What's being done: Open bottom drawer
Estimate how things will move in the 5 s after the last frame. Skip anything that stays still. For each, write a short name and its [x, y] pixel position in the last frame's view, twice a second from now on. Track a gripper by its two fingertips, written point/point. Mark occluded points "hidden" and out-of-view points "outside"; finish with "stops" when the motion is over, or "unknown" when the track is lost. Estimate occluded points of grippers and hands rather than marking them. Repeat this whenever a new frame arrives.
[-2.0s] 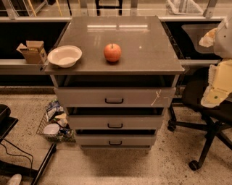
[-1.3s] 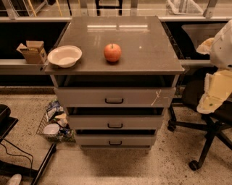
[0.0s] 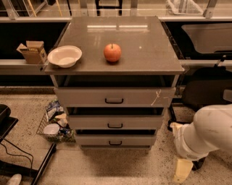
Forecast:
white robot gripper with yellow fingers: [171, 125]/[177, 181] [165, 133]/[170, 184] [161, 136]/[165, 184] [151, 142]/[154, 184] [139, 144]/[141, 183] [133, 144]/[135, 181] [133, 144]/[134, 182] [131, 144]/[134, 178] [131, 143]/[133, 176] [131, 142]/[133, 173] [131, 141]/[133, 171]

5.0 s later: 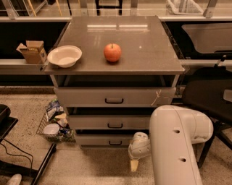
grey drawer with black handle: [115, 138] [115, 138] [115, 138] [115, 138] [115, 138] [115, 139] [115, 140] [115, 142] stops
white robot gripper with yellow fingers: [131, 141]/[133, 171] [129, 139]/[132, 168] [128, 136]/[130, 164] [127, 134]/[129, 162] [126, 133]/[129, 160] [126, 135]/[129, 156] [127, 138]/[129, 151] [127, 142]/[130, 150] [127, 143]/[130, 151] stops

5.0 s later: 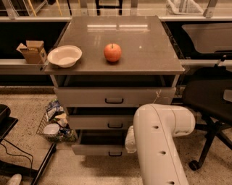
grey drawer with black handle: [115, 144] [115, 144] [115, 145] [115, 145] [115, 145] [115, 145] [115, 146] [115, 146] [115, 146] [115, 146] [115, 149]
white robot gripper with yellow fingers: [127, 145]/[130, 152] [127, 145]/[130, 153] [127, 146]/[130, 154] [127, 147]/[130, 154] [127, 147]/[130, 155] [127, 148]/[131, 155] [127, 148]/[131, 156] [128, 144]/[132, 163] [129, 140]/[132, 168] [130, 144]/[133, 170] [130, 152]/[133, 173]

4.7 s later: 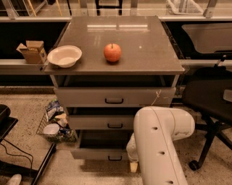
grey drawer with black handle: [115, 146] [115, 150] [115, 153] [115, 154] [115, 156] [115, 157] [115, 157] [115, 157] [115, 158] stops
white robot gripper with yellow fingers: [130, 146]/[133, 172] [130, 155]/[133, 173] [130, 161]/[133, 174] [130, 164]/[133, 176] [131, 168]/[134, 177] [131, 169]/[134, 179] [131, 169]/[134, 180] [131, 168]/[134, 181] [131, 164]/[134, 184] [133, 165]/[135, 184] [134, 171]/[136, 184]

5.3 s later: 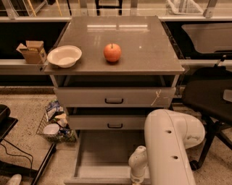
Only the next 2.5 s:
white robot gripper with yellow fingers: [134, 177]/[137, 184] [135, 178]/[137, 184] [135, 178]/[137, 184] [136, 175]/[138, 184] [143, 178]/[146, 184] [150, 182]/[154, 184]

